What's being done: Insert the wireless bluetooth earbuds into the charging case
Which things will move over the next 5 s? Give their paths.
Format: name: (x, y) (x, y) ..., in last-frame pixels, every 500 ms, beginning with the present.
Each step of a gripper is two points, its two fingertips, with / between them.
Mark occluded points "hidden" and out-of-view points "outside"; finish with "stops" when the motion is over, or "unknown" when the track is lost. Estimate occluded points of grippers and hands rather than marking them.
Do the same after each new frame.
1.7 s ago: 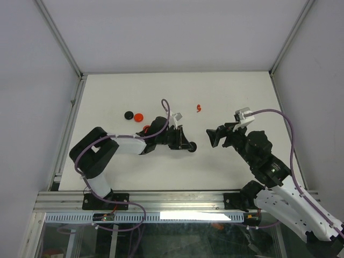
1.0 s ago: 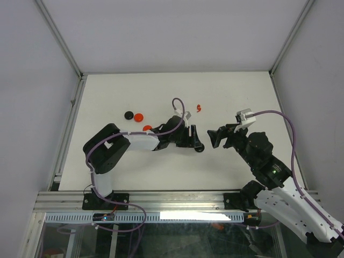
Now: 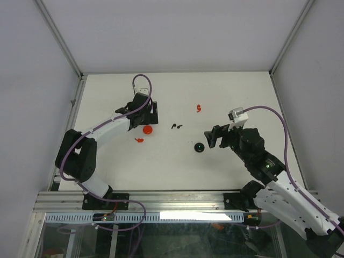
red round charging case: (147, 130) (149, 130) (151, 131) (159, 129) (173, 126) (184, 125) (188, 124) (188, 123) (185, 124) (183, 127) (181, 129)
robot's left gripper: (140, 121)/(155, 120) (141, 128)/(154, 127) (143, 129)/(153, 129) (156, 126)/(165, 126) (170, 120)/(178, 120) (180, 122)/(188, 121) (183, 120)/(191, 120) (180, 121)/(191, 121) (172, 117)/(180, 122) (178, 124)/(180, 132) (180, 128)/(180, 131)
robot's right gripper: (205, 132)/(222, 126) (204, 133)/(221, 127) (202, 134)/(218, 128) (191, 141)/(205, 134) (185, 135)/(197, 127) (182, 127)/(190, 123) (184, 123)/(189, 121) (185, 123)/(188, 122) (185, 126)/(186, 124) (182, 129)/(183, 126) (181, 132)/(181, 129)

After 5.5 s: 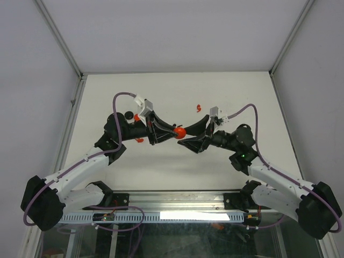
red round charging case: (180, 133) (179, 138) (179, 141) stops
robot's left gripper: (177, 130)/(178, 133) (177, 135)/(177, 138) (177, 141)/(177, 144) (177, 140)/(177, 143) (177, 140)/(177, 143) (176, 134)/(178, 141) (174, 130)/(178, 139) (172, 125)/(177, 135) (168, 124)/(176, 133) (164, 127)/(173, 138) (175, 139)/(177, 148)
robot's right gripper: (178, 140)/(179, 131) (178, 145)/(180, 135) (177, 144)/(177, 138) (177, 146)/(177, 141) stops

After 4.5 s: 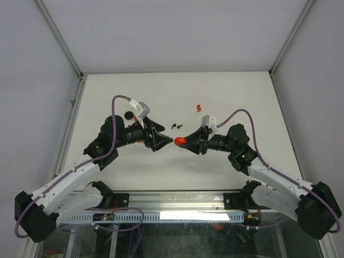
robot's left gripper: (165, 128)/(173, 139) (175, 139)/(177, 148) (177, 142)/(177, 148) (176, 143)/(177, 145) (176, 142)/(176, 145) (175, 137)/(176, 144) (173, 132)/(176, 141) (172, 128)/(176, 137) (164, 124)/(173, 134) (145, 127)/(160, 131) (137, 132)/(153, 133)

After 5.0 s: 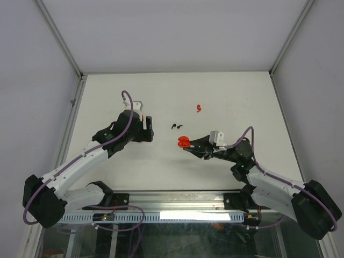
red round charging case: (184, 142) (182, 144) (181, 145) (181, 146) (180, 146) (180, 147) (179, 147) (179, 148) (178, 149) (177, 149) (178, 141)
robot's left gripper: (137, 133)/(153, 134) (138, 134)/(148, 135) (142, 138)/(149, 139) (142, 138)/(148, 139) (142, 138)/(148, 139) (141, 133)/(147, 133) (136, 139)/(143, 139) (135, 144)/(141, 144) (138, 143)/(141, 142) (141, 141)/(143, 141) (151, 125)/(154, 125)
robot's right gripper: (183, 146)/(184, 143) (182, 147)/(183, 144) (181, 149)/(181, 146) (180, 150)/(181, 147) (180, 151)/(181, 147) (179, 151)/(180, 148) (179, 152)/(179, 149) (179, 152)/(179, 149) (178, 154)/(178, 150) (177, 154)/(178, 150) (177, 147)/(178, 144)

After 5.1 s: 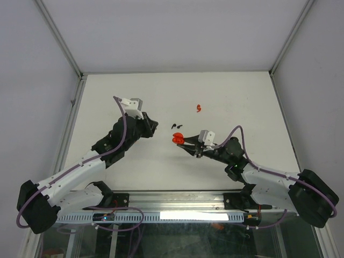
red round charging case: (178, 138) (178, 127) (179, 123) (180, 122) (180, 122) (180, 122) (181, 123) (183, 124) (187, 127) (187, 129) (188, 130)
red earbud: hidden (167, 125) (173, 122) (176, 121) hidden hidden hidden hidden hidden hidden hidden
robot's left gripper: (154, 123)/(157, 123) (163, 119)/(166, 119) (171, 119)/(173, 119) (173, 117)/(175, 118) (175, 116)/(177, 117) (175, 118)/(178, 119) (176, 119)/(181, 121) (169, 118)/(184, 121) (144, 119)/(160, 118) (132, 129)/(147, 126) (132, 133)/(146, 129)
robot's right gripper: (177, 143)/(178, 139) (176, 130)/(178, 127) (177, 126)/(179, 123) (177, 125)/(179, 122) (177, 126)/(179, 123) (177, 126)/(180, 123) (178, 126)/(180, 123) (180, 127)/(182, 124) (185, 130)/(187, 128) (186, 133)/(188, 130) (186, 133)/(188, 131)

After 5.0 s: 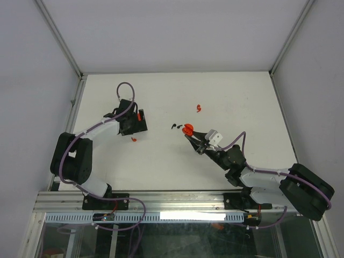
robot's left gripper: (133, 133)/(146, 130) (132, 136)/(146, 133) (132, 141)/(145, 138) (130, 135)/(139, 135) (131, 136)/(139, 138) (133, 139)/(138, 141) (135, 142)/(139, 143) (136, 142)/(139, 142) (144, 126)/(146, 126) (161, 121)/(163, 121) (174, 125)/(175, 125)
robot's right gripper: (186, 133)/(188, 131) (186, 133)/(188, 130) (186, 133)/(188, 131) (186, 133)/(188, 131) (186, 133)/(188, 131) (186, 133)/(188, 131) (186, 133)/(188, 131) (186, 133)/(188, 131) (186, 134)/(188, 131) (183, 134)/(185, 131) (179, 132)/(181, 129)

